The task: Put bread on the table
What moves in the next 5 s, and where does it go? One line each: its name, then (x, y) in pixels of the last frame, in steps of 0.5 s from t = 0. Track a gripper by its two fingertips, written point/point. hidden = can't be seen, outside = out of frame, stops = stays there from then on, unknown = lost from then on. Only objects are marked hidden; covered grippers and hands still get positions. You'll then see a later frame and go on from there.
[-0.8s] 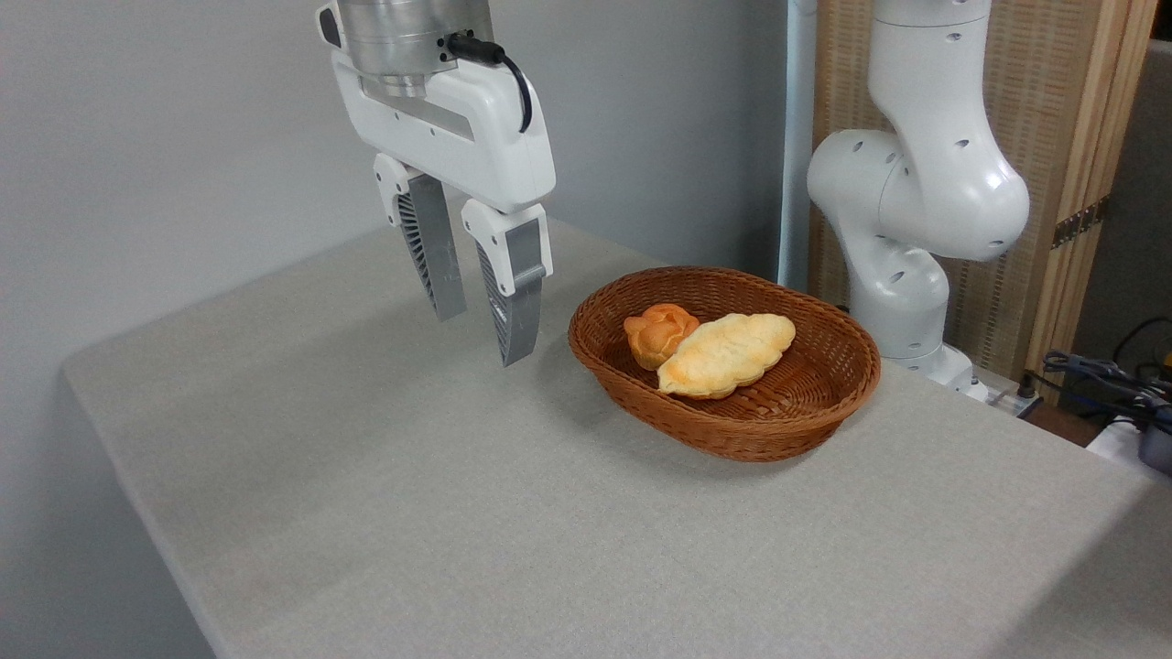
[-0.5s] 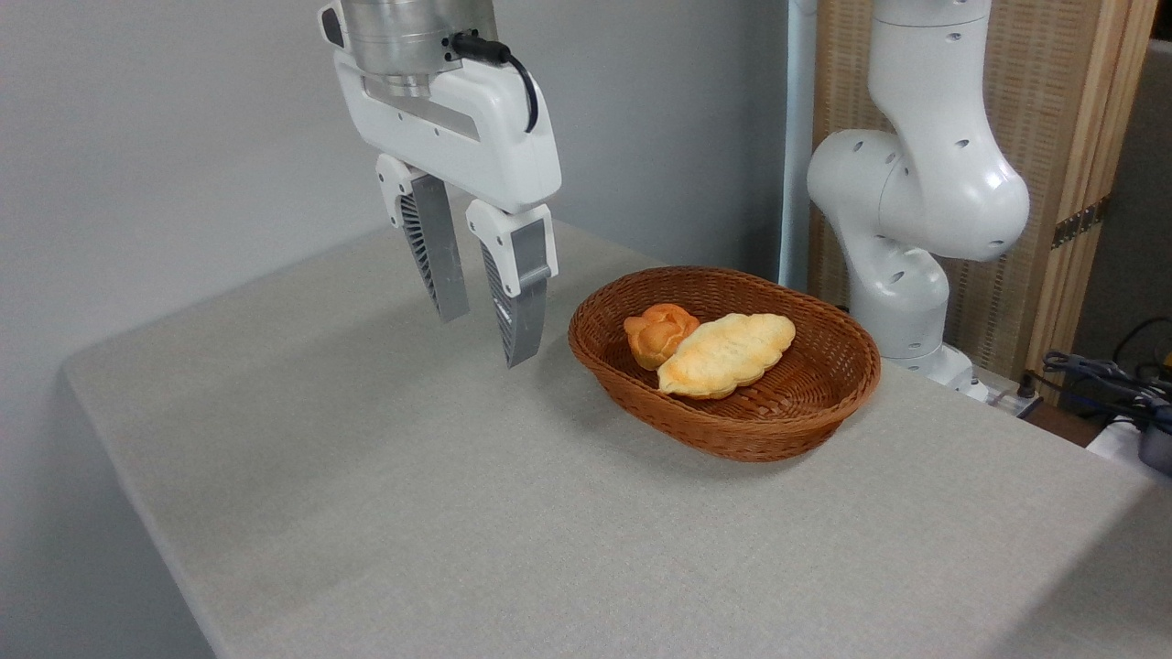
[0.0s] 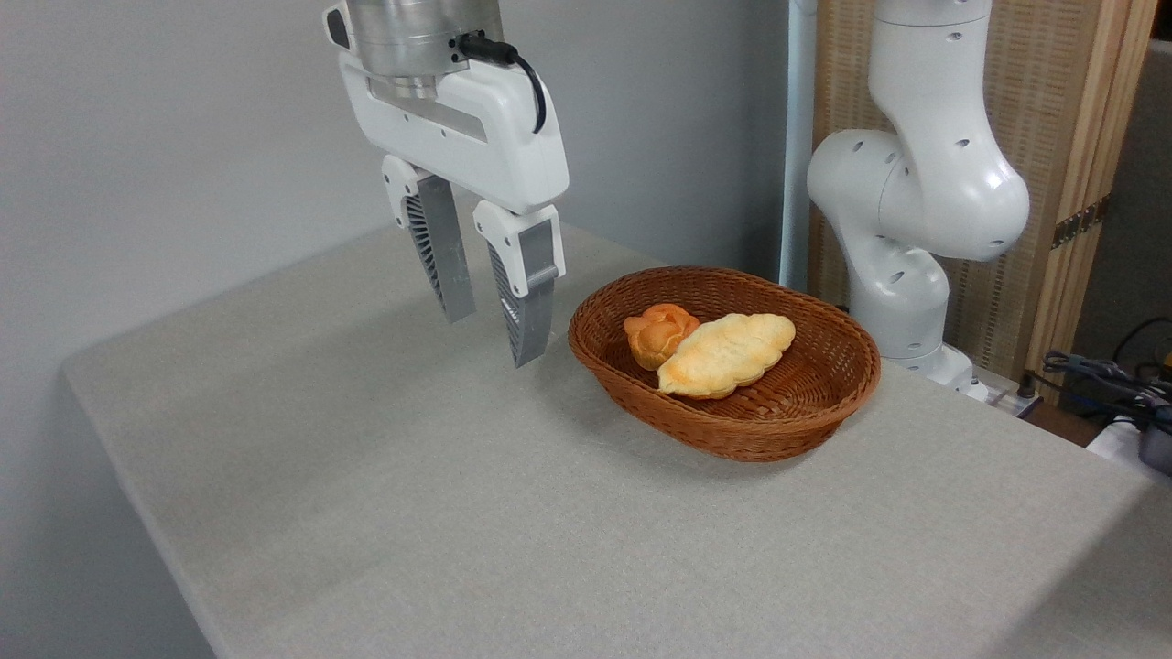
long braided bread: (725, 355) (725, 355) (725, 355) (725, 355) (725, 355) (729, 359) (726, 360) (717, 359) (709, 357) (692, 319) (589, 309)
robot gripper: (461, 317)/(527, 361) (518, 306)/(588, 346) (634, 306)/(701, 346) (666, 323)/(719, 359) (699, 341)/(736, 373) (705, 355)/(742, 386) (700, 358)/(734, 387) (691, 353)/(719, 378) (683, 349)/(704, 370) (667, 310)/(684, 329) (565, 299)/(580, 317)

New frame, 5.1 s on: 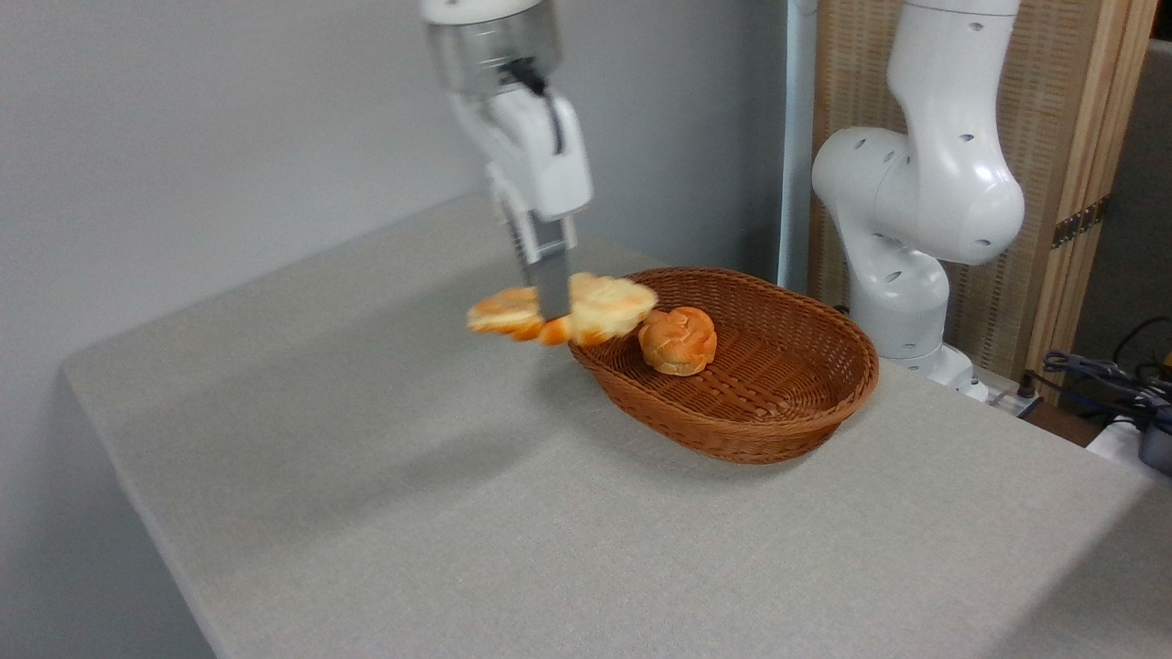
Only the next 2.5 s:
long braided bread: (564, 309) (478, 373) (463, 372) (487, 560) stops
robot gripper: (540, 298)/(555, 317) (456, 366)/(472, 386) (434, 350)/(467, 383) (418, 344)/(465, 392) (414, 341)/(472, 390) (441, 297)/(507, 342)

